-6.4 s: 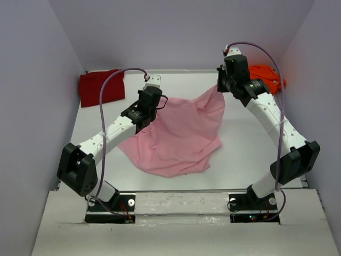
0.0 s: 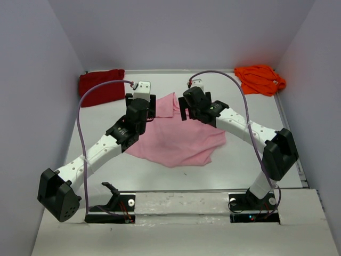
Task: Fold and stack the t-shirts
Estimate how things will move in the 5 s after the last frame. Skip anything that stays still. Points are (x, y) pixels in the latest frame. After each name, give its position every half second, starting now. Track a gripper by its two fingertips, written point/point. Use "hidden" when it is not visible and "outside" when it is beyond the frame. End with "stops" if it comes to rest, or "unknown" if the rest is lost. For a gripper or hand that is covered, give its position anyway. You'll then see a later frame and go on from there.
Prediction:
pink t-shirt: (176, 136) (176, 136) (176, 136) (176, 136) (176, 136) (176, 136) (176, 136) (178, 134) (191, 121) (199, 113) (199, 113)
robot's right gripper: (186, 113)/(203, 109) (195, 108)/(212, 106) (196, 109)/(213, 108) (191, 122)/(206, 120) (184, 121)/(199, 118) (181, 126)/(194, 123) (187, 125)/(187, 125) (190, 120)/(190, 120) (219, 67)/(219, 67) (236, 59)/(236, 59) (202, 98)/(217, 101)

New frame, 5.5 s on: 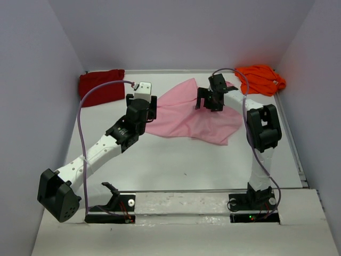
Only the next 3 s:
pink t-shirt: (199, 113) (199, 113) (199, 113) (220, 99) (245, 95) (263, 106) (263, 117)
robot's right gripper: (196, 108)/(210, 110) (199, 99)/(200, 99) (202, 99)/(202, 99) (228, 67)/(228, 67) (276, 51)/(276, 51) (241, 63)/(258, 69) (203, 88)/(220, 90)

